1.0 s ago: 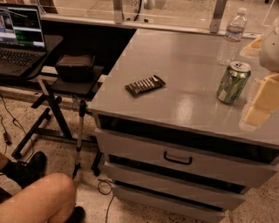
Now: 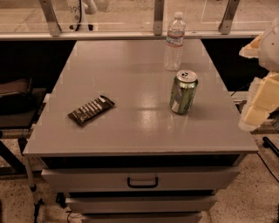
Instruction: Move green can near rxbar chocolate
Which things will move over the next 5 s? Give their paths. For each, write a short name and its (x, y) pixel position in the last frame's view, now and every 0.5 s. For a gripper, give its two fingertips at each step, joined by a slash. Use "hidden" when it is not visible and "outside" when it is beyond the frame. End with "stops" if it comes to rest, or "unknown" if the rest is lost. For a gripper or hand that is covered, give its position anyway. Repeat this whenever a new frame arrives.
robot gripper with yellow fingers: (245, 126)/(240, 54) (244, 124)/(242, 53) (239, 118)/(247, 50) (228, 109)/(244, 47) (211, 103)/(225, 44) (198, 105)/(210, 51) (188, 105)/(199, 55) (183, 106)/(193, 58) (180, 108)/(188, 61) (176, 102)/(182, 70) (175, 99)/(179, 73)

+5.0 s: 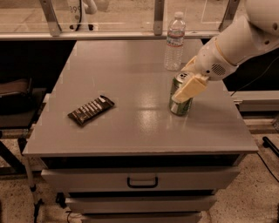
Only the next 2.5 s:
green soda can: (182, 93) (177, 81) (167, 70) (151, 67) (137, 70) (130, 75)
robot gripper with yellow fingers: (175, 99)/(179, 73) (170, 87)/(174, 62) (160, 76)/(165, 50) (143, 73)/(148, 47) (129, 75)/(133, 51) (122, 80)/(126, 56)

